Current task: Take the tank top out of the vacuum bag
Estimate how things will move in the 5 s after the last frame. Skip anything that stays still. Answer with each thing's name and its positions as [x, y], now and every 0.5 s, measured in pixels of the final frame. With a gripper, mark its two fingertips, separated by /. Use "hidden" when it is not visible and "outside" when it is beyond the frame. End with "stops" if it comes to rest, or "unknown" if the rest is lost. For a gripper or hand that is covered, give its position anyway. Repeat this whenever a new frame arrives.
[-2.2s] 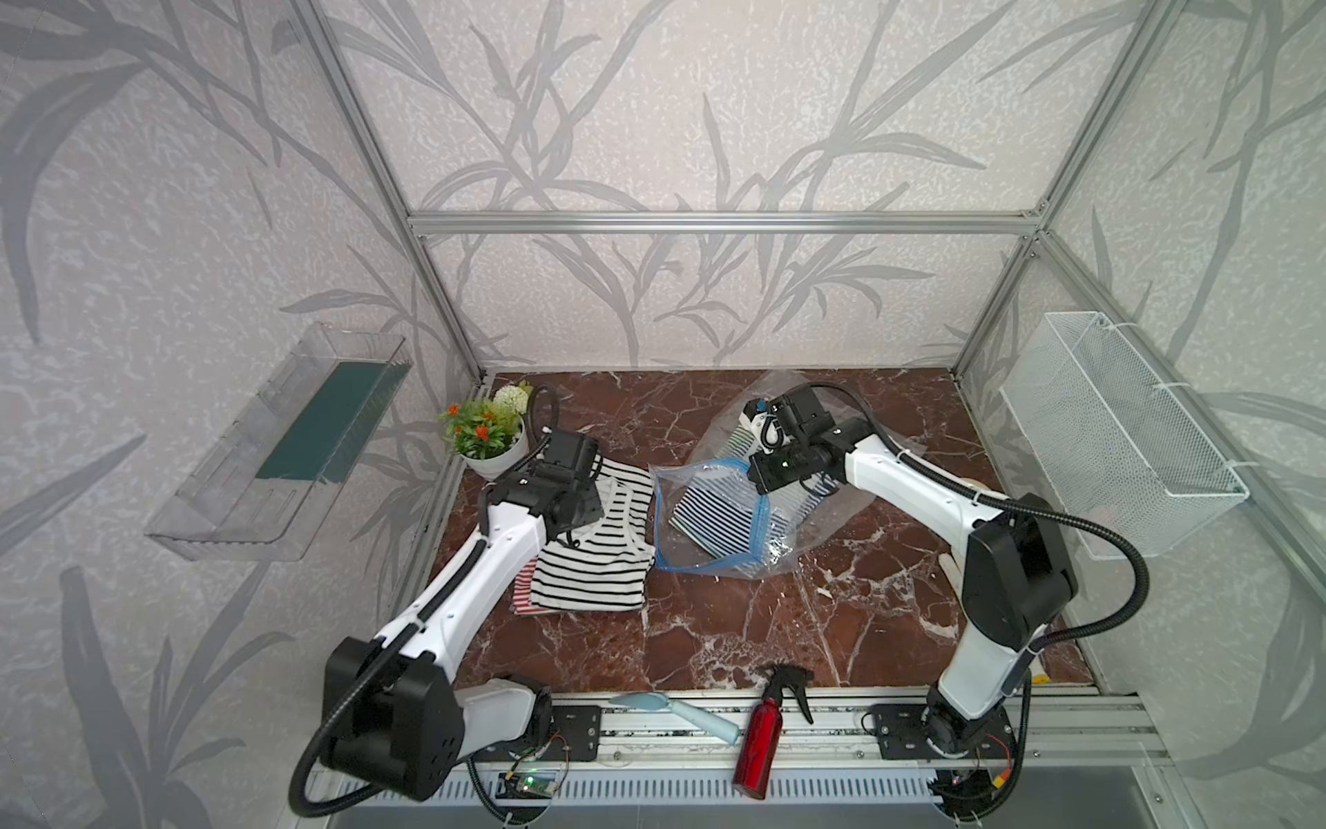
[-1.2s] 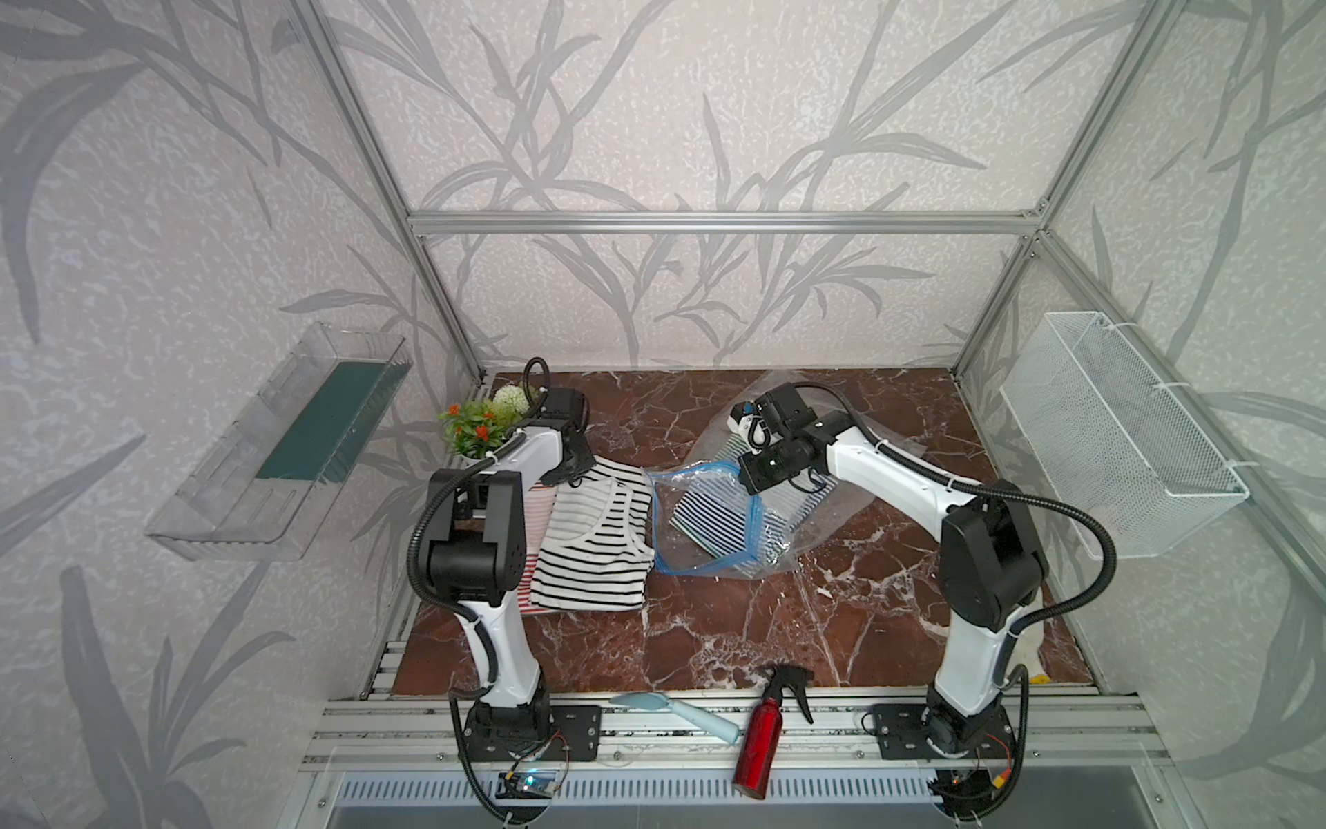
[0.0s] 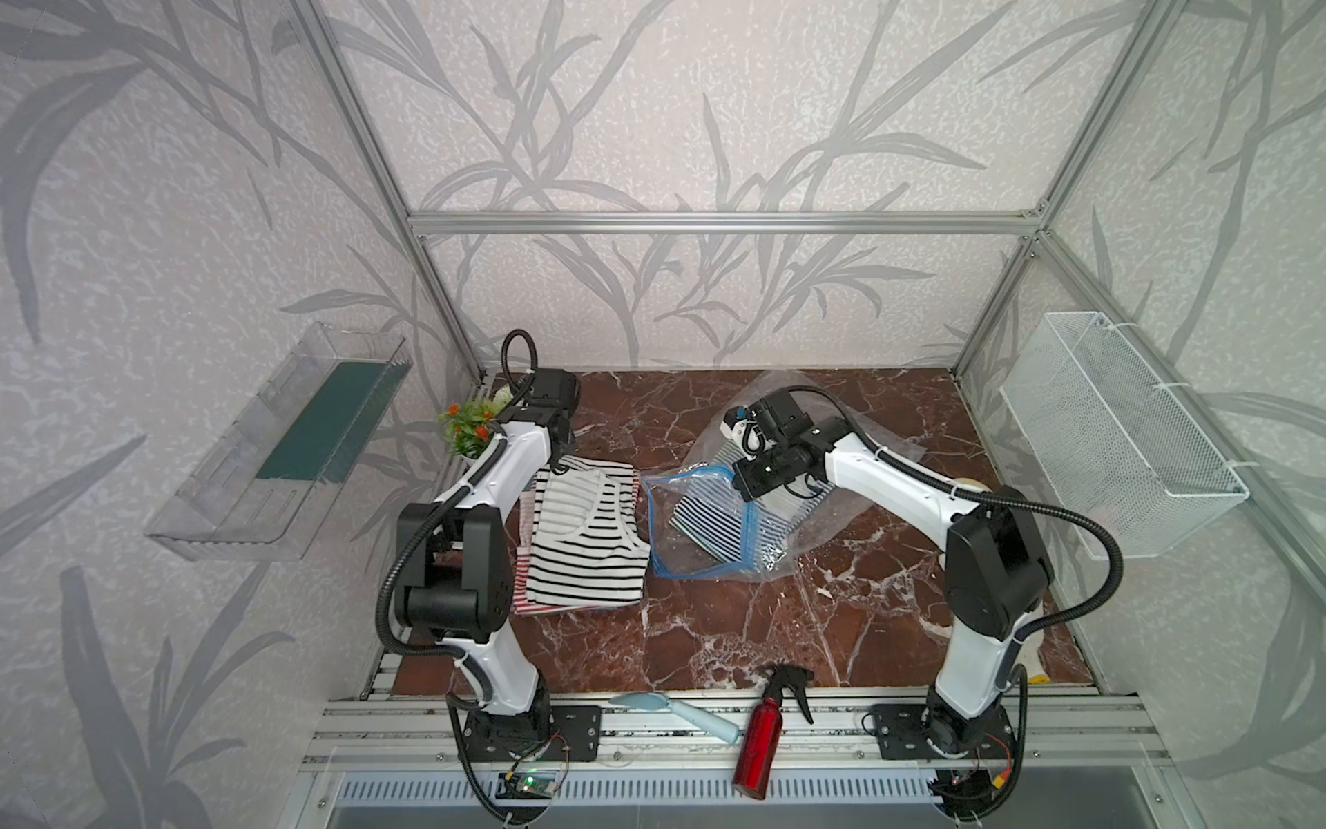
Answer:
robot's left gripper: [539, 449]/[539, 449] [518, 460]/[537, 452] [515, 606]/[531, 592] [526, 597]/[537, 588] [516, 586]/[516, 586] [496, 607]/[509, 592] [550, 532]/[564, 523] [604, 499]/[618, 494] [617, 492]/[630, 487] [580, 484]/[594, 478] [588, 466]/[603, 459]

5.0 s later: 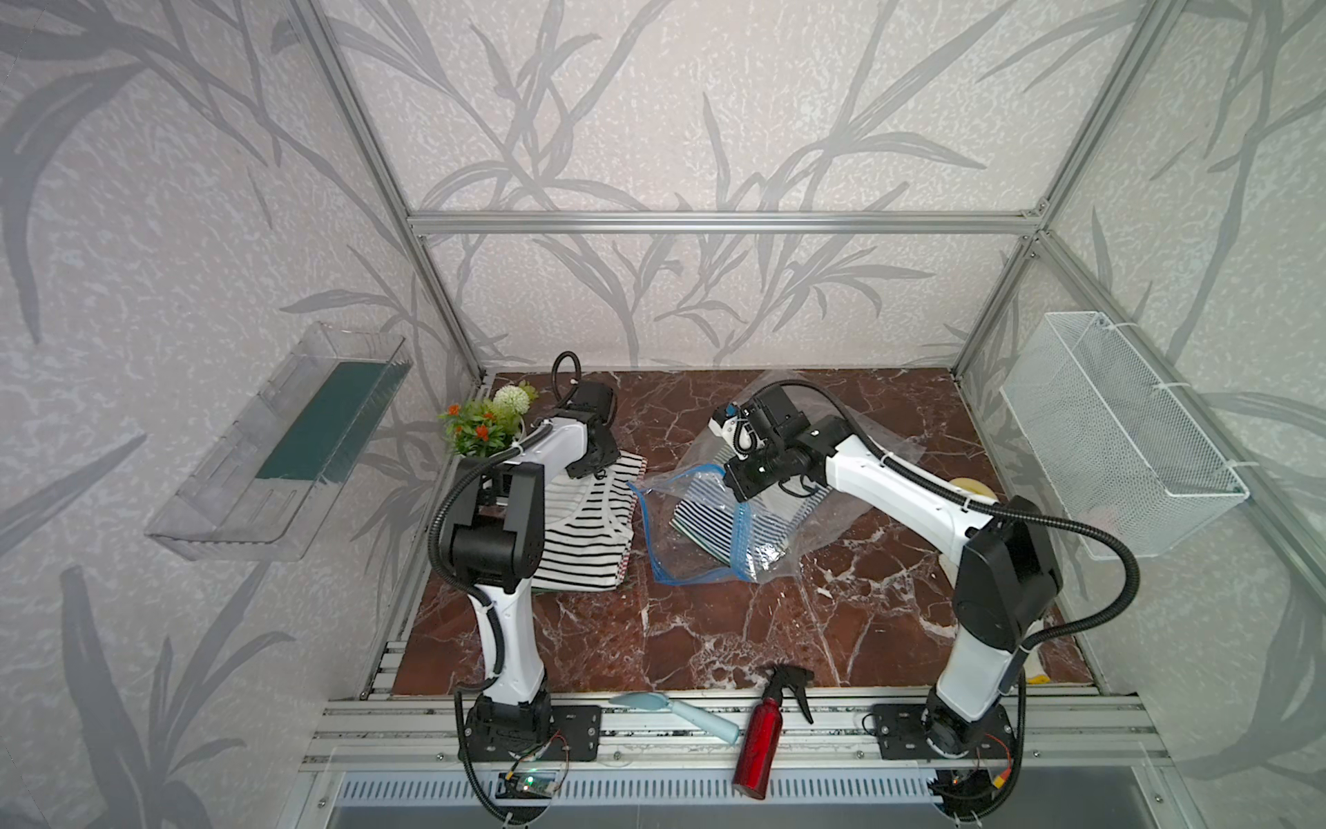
blue-and-white striped tank top: [727, 524] [727, 524] [727, 520] [730, 515] [736, 509] [746, 497] stops
clear vacuum bag with blue zip: [769, 483] [769, 483] [771, 479] [776, 476] [782, 473] [794, 468] stops
robot's left gripper: [588, 466]/[603, 459] [621, 468]/[633, 464] [681, 547]/[686, 546] [707, 548]/[710, 548] [715, 525]/[719, 525] [731, 492]/[735, 492] stops
robot's right gripper: [722, 481]/[722, 481] [722, 481]/[722, 480] [717, 472]/[717, 472] [714, 463]/[714, 463] [733, 463]/[733, 463] [746, 452]/[746, 452] stops

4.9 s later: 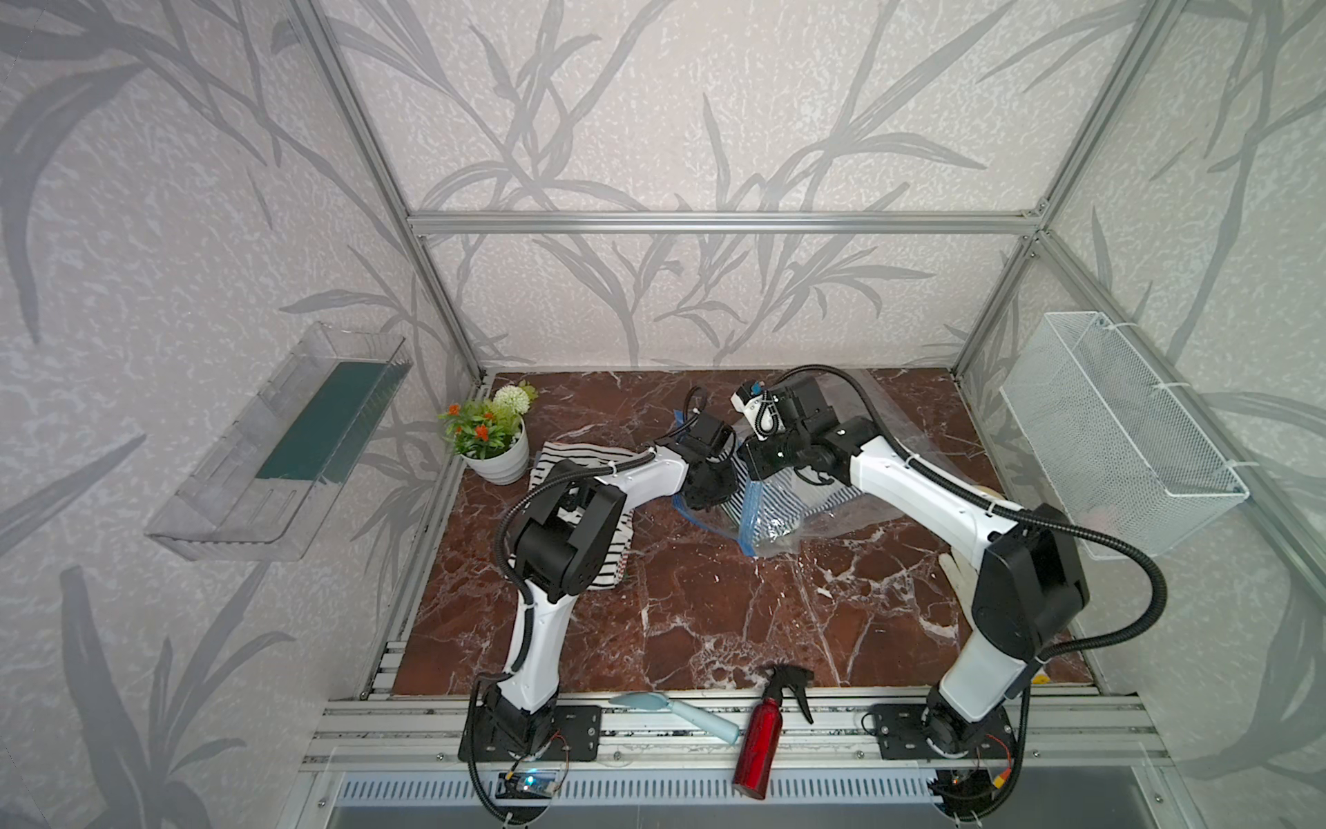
blue-and-white striped tank top: [748, 493] [752, 489] [754, 483] [748, 477] [733, 481] [723, 485] stops
robot's left gripper: [731, 496]/[731, 496] [738, 482]/[738, 482] [735, 469]/[735, 469] [731, 453]/[731, 453] [685, 490]/[685, 490] [679, 504]/[688, 499] [680, 520]/[694, 504] [682, 521]/[688, 501] [684, 523]/[688, 503] [687, 518]/[689, 506] [687, 502]/[687, 502]
robot's right gripper: [736, 452]/[736, 452] [747, 448]/[747, 448] [756, 444]/[756, 444] stops

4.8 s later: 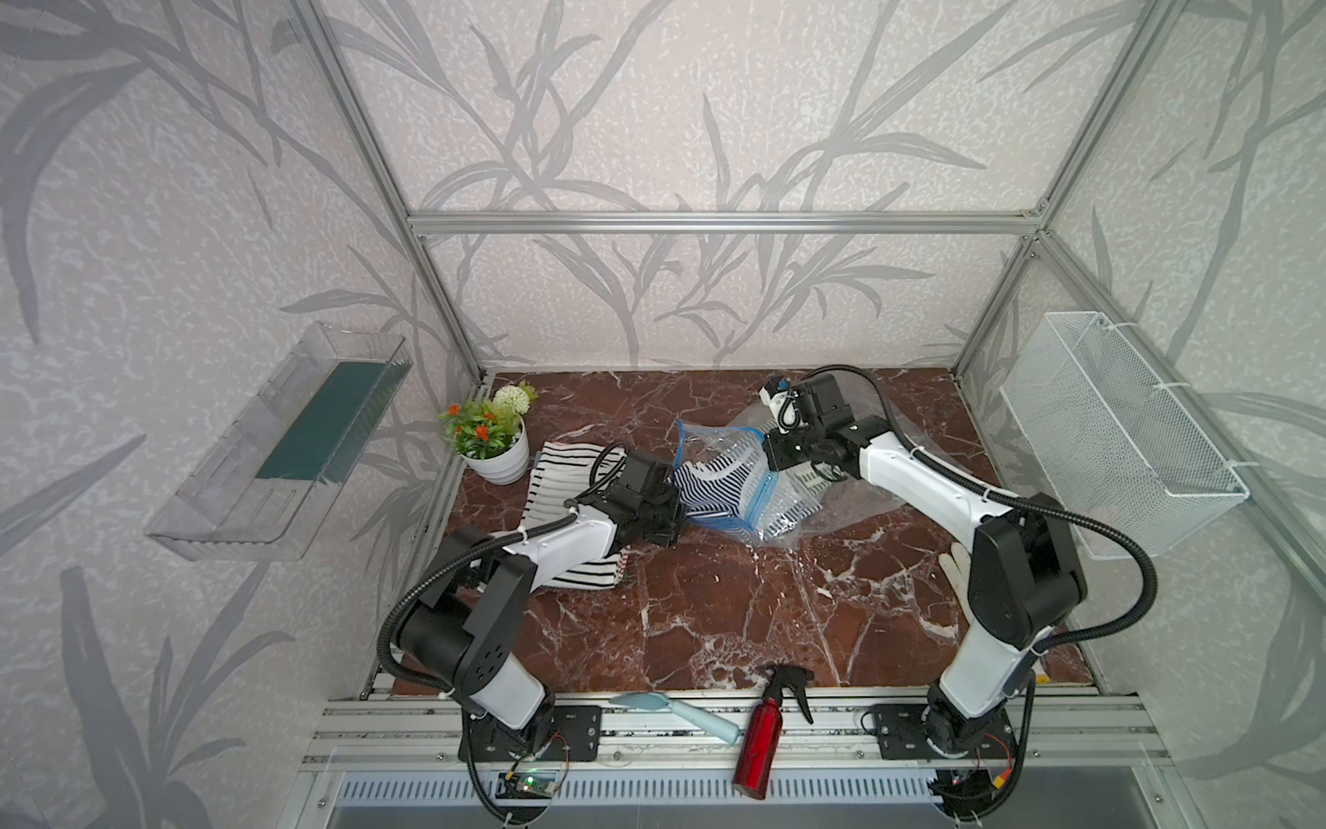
blue-and-white striped tank top: [715, 487] [711, 487] [704, 484] [682, 473] [655, 453] [640, 437] [643, 421] [648, 402] [630, 404] [601, 411] [581, 424]
robot's left gripper: [688, 510]/[688, 510] [684, 492]/[684, 492] [669, 460]/[669, 460] [649, 424]/[649, 424] [633, 389]/[633, 389] [616, 368]/[616, 368] [624, 363]/[624, 363] [634, 348]/[634, 348] [619, 346]/[619, 346] [588, 365]/[588, 365] [565, 379]/[565, 379]

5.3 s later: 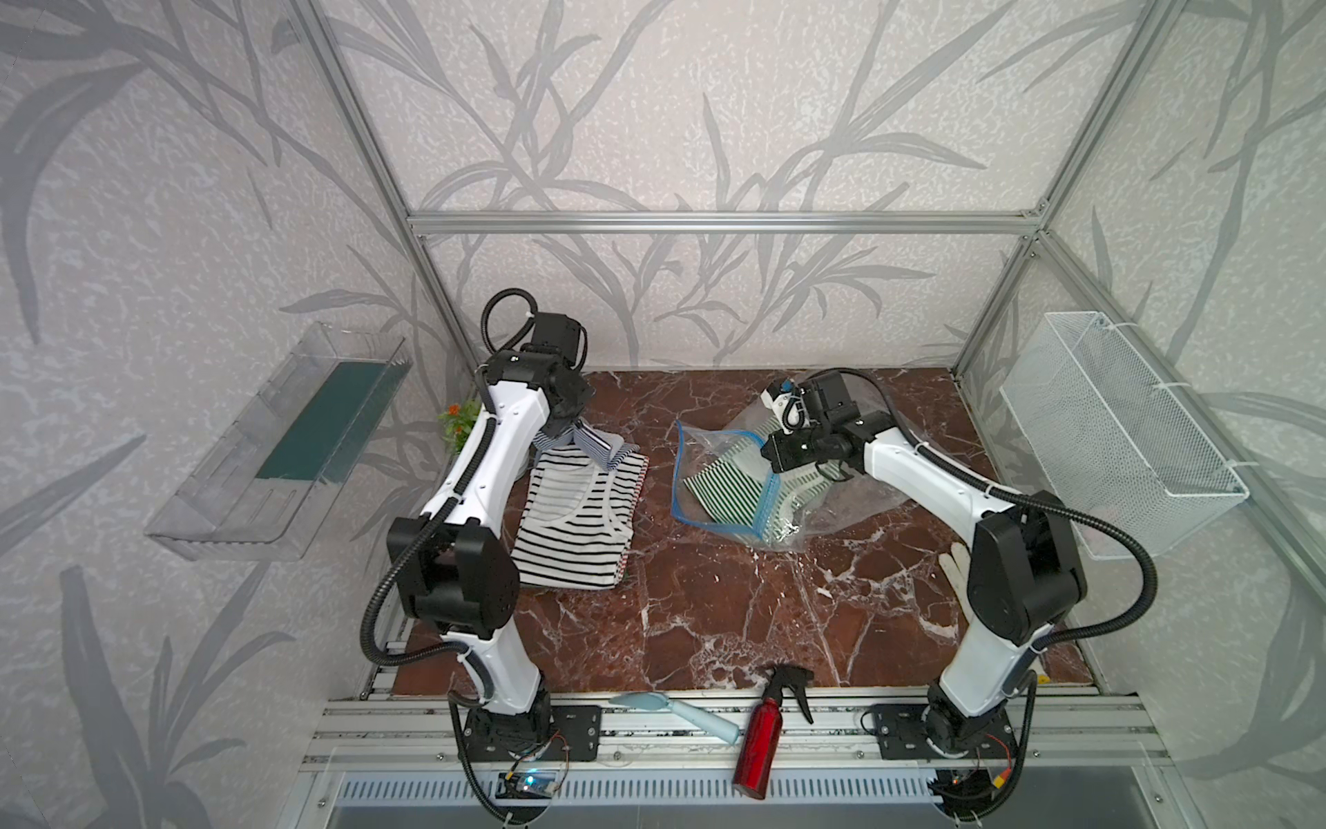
blue-and-white striped tank top: [582, 439] [593, 460] [595, 480] [597, 499] [590, 505] stops
robot's left gripper: [570, 412]/[570, 412] [573, 455]/[573, 455] [570, 493]/[570, 493] [567, 536]/[567, 536] [563, 562]/[570, 551] [522, 556]/[531, 543] [517, 573]/[530, 558] [525, 580]/[539, 566] [529, 577]/[539, 567] [529, 564]/[529, 564] [517, 537]/[517, 537]

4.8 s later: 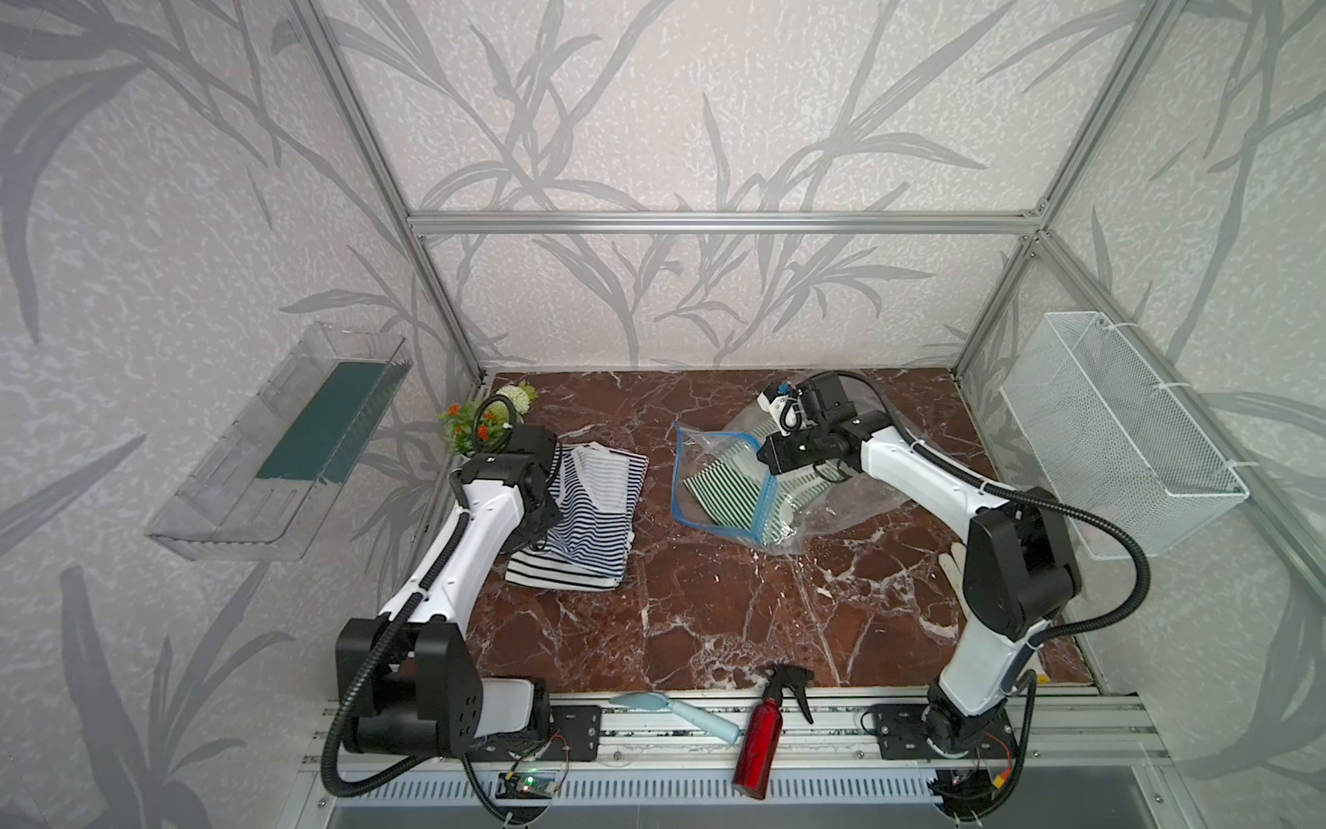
robot's left gripper: [526, 538]/[526, 538] [505, 545]/[505, 545] [501, 548]/[519, 539] [603, 551]/[618, 549] [606, 558]/[618, 557] [605, 562]/[615, 562] [606, 561]/[606, 561] [602, 550]/[602, 550] [603, 559]/[613, 559] [591, 534]/[602, 531] [603, 564]/[611, 562]

